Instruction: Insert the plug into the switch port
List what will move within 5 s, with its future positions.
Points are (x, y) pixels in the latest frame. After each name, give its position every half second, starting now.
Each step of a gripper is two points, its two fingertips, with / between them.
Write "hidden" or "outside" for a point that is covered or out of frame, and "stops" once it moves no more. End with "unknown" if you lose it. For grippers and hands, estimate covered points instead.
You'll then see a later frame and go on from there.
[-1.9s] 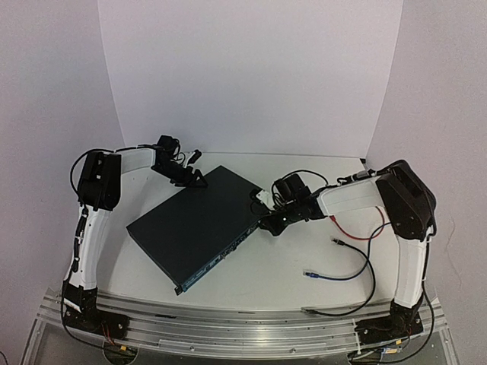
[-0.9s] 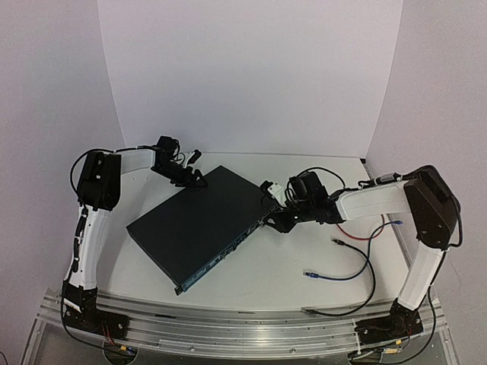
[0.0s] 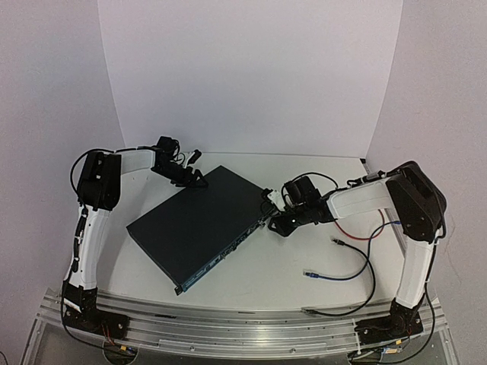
robot's left gripper: (196, 186)/(207, 186) (196, 186)/(207, 186) (196, 186)/(207, 186) (196, 186)/(207, 186) (196, 186)/(207, 186) (196, 185)/(207, 185) (196, 184)/(207, 185) (195, 184)/(211, 186) (186, 170)/(207, 171) (161, 152)/(184, 146) (160, 174)/(183, 166)
robot's right gripper: (270, 227)/(276, 222) (267, 227)/(273, 222) (263, 225)/(269, 221) (262, 227)/(268, 223) (262, 227)/(267, 223) (261, 225)/(267, 222) (261, 224)/(268, 221) (266, 218)/(280, 212) (307, 193)/(331, 187) (333, 210)/(348, 213) (329, 220)/(342, 220)

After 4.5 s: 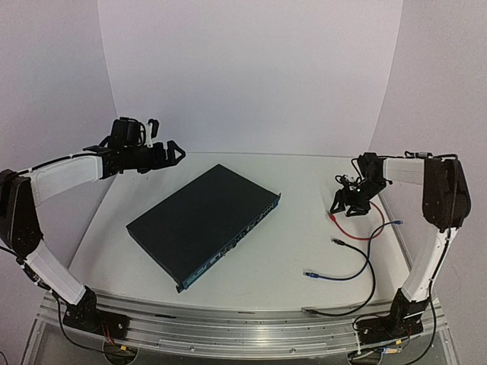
red ethernet cable: (360, 221) (358, 219) (356, 218) (354, 217) (330, 201) (306, 189) (297, 190) (295, 196) (293, 202) (293, 211) (293, 211)
robot's left gripper: (160, 161)/(184, 155) (160, 173)/(183, 165) (160, 173)/(183, 164) (168, 170)/(188, 162) (193, 170)/(209, 168) (239, 172)/(246, 182) (265, 173)/(268, 182) (286, 178)/(288, 185) (288, 187)/(288, 187) (285, 196)/(286, 196) (280, 192)/(280, 193)
robot's right gripper: (332, 211)/(347, 214) (329, 222)/(341, 221) (332, 225)/(337, 223) (330, 219)/(330, 219) (320, 189)/(321, 189) (311, 190)/(311, 190) (300, 194)/(300, 194) (294, 197)/(294, 197) (294, 199)/(294, 198) (289, 199)/(292, 195) (286, 198)/(288, 194)

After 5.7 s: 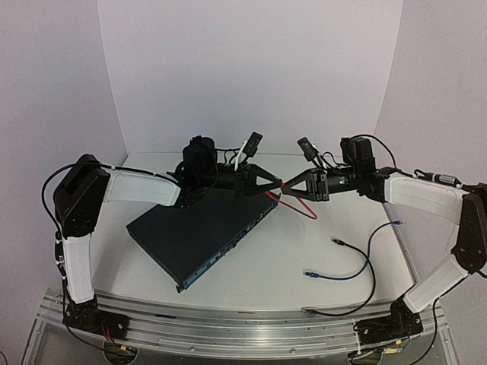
red ethernet cable: (293, 202) (300, 203) (342, 213) (327, 216) (312, 217) (302, 217) (300, 214) stops
robot's left gripper: (280, 182)/(280, 183) (273, 171)/(281, 182) (203, 155)/(224, 154) (187, 169)/(208, 168) (188, 178)/(207, 178) (192, 181)/(210, 181) (194, 183)/(211, 182) stops
robot's right gripper: (283, 190)/(283, 188) (286, 193)/(286, 192) (315, 214)/(316, 213) (288, 222)/(289, 221) (275, 220)/(276, 219) (274, 222)/(275, 221) (273, 220)/(274, 219) stops

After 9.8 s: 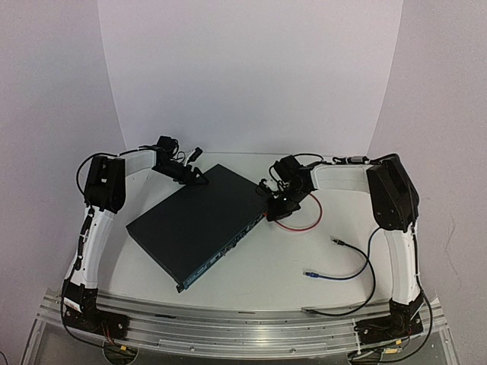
dark network switch: (203, 223) (203, 223) (203, 223) (203, 224) (201, 231) (200, 236) stops
black ethernet cable: (349, 283) (349, 283) (349, 283) (349, 283) (349, 283) (349, 283) (349, 283) (349, 283) (336, 283) (320, 266) (304, 243)
robot's left gripper: (201, 184)/(209, 185) (201, 184)/(209, 185) (201, 184)/(210, 185) (201, 183)/(214, 186) (198, 183)/(215, 184) (184, 148)/(205, 147) (177, 165)/(198, 162) (176, 165)/(196, 162) (179, 167)/(199, 164) (190, 159)/(206, 156) (251, 171)/(258, 165)
robot's right gripper: (268, 218)/(269, 217) (267, 218)/(269, 218) (263, 215)/(267, 214) (262, 216)/(271, 210) (271, 198)/(288, 185) (327, 223)/(347, 221) (343, 247)/(362, 247) (346, 246)/(362, 245) (355, 256)/(360, 256) (354, 234)/(354, 234) (321, 204)/(321, 204)

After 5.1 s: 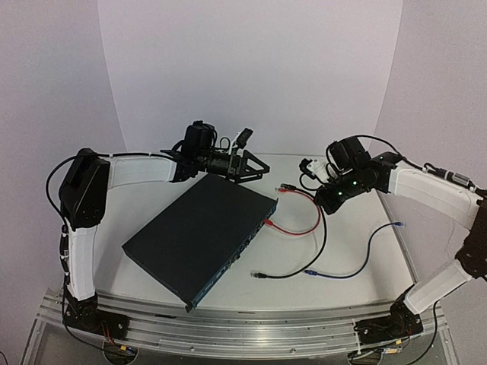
black ethernet cable: (300, 237) (297, 236) (297, 235) (295, 236) (285, 248) (285, 243) (286, 236) (287, 235) (288, 240) (291, 250) (294, 258)
robot's left gripper: (261, 176)/(267, 170) (275, 184)/(279, 180) (276, 188)/(279, 185) (278, 189)/(279, 188) (271, 202)/(271, 204) (267, 199)/(266, 201) (267, 197)/(267, 200) (268, 199)/(267, 202) (251, 171)/(262, 191) (195, 168)/(215, 168) (198, 174)/(217, 174)
robot's right gripper: (316, 201)/(316, 201) (309, 198)/(310, 198) (310, 198)/(310, 198) (309, 197)/(310, 197) (296, 215)/(307, 197) (286, 214)/(293, 197) (276, 207)/(279, 199) (277, 204)/(277, 203) (290, 205)/(291, 204) (293, 219)/(294, 218) (288, 217)/(288, 217)

